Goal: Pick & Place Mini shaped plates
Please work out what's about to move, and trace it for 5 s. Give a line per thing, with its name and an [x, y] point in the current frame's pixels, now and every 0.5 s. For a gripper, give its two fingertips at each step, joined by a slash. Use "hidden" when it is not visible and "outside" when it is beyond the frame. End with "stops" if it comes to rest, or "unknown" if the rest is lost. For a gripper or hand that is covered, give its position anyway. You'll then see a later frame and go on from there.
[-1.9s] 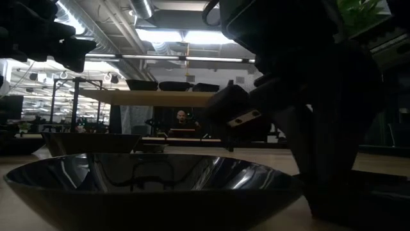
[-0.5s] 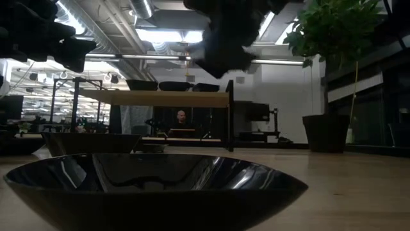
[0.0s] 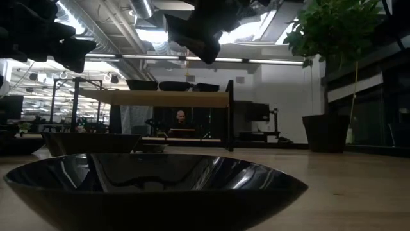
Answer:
small black square plate: [182, 31] [170, 30] [169, 44] [177, 57] [193, 63] [202, 70] [205, 74] [205, 78] [205, 82] stops
robot's right gripper: [175, 40]/[175, 40] [169, 36]/[169, 37] [171, 47]/[171, 47] [181, 59]/[181, 60] [198, 64]/[199, 65] [210, 72]/[210, 72] [212, 75]/[213, 76] [210, 82]/[211, 82] stops

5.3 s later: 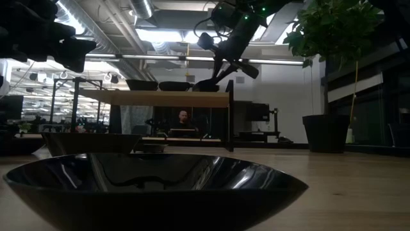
robot's right gripper: [211, 83]/[213, 84] [208, 81]/[216, 86] [209, 83]/[216, 87] [214, 72]/[215, 73] [200, 58]/[200, 59] [187, 40]/[188, 41] [178, 46]/[181, 49] [177, 47]/[179, 50] [152, 76]/[163, 85] [140, 111]/[170, 130] [147, 123]/[176, 139]

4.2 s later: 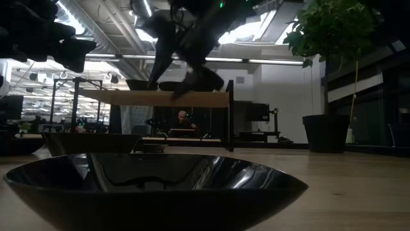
small black square plate: [151, 149] [151, 149] [151, 149] [151, 149] [144, 148] [146, 144] [149, 115] [159, 72] [176, 27] [185, 27] [193, 39]
robot's right gripper: [147, 86]/[167, 100] [143, 115]/[174, 133] [147, 131]/[174, 145] [150, 143]/[162, 150] [153, 145]/[155, 146] [159, 138]/[159, 138] [161, 107]/[161, 107] [173, 64]/[173, 64] [189, 21]/[189, 21] [195, 20]/[195, 20] [204, 37]/[204, 37]

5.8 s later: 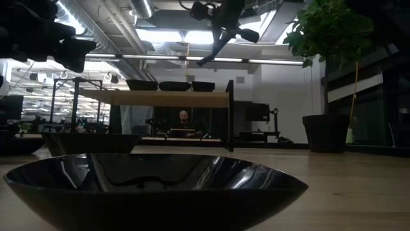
small black square plate: [206, 60] [203, 69] [202, 75] [202, 78] [202, 82] stops
robot's right gripper: [213, 56]/[213, 56] [210, 65]/[210, 65] [209, 69]/[210, 69] [209, 74]/[209, 74] [206, 74]/[211, 76] [200, 72]/[218, 79] [197, 70]/[219, 79] [197, 59]/[215, 68] [193, 51]/[204, 57] [191, 37]/[194, 40] [192, 24]/[193, 25]

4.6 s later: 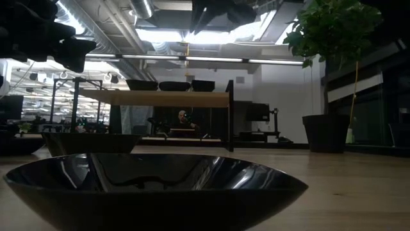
robot's right gripper: [191, 34]/[193, 36] [193, 24]/[194, 24] [177, 42]/[178, 43] [128, 49]/[129, 50] [116, 76]/[117, 77] [140, 101]/[141, 102] [159, 106]/[160, 108] [166, 114]/[168, 115] [199, 87]/[205, 95] [199, 24]/[225, 102] [161, 67]/[212, 140]

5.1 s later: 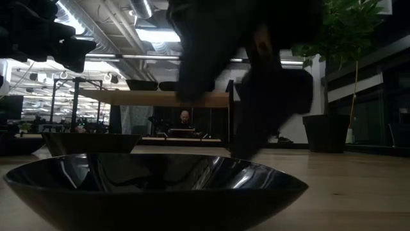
glossy black leaf-shaped plate: [155, 194] [155, 194] [155, 194] [155, 194] [172, 194] [195, 163] hidden hidden hidden hidden [177, 6]
robot's right gripper: [169, 98]/[218, 161] [154, 130]/[208, 170] [148, 170]/[196, 193] [168, 185]/[195, 196] [183, 191]/[186, 192] [197, 145]/[198, 146] [215, 69]/[215, 69] [214, 1]/[214, 2] outside outside [195, 8]/[195, 8]

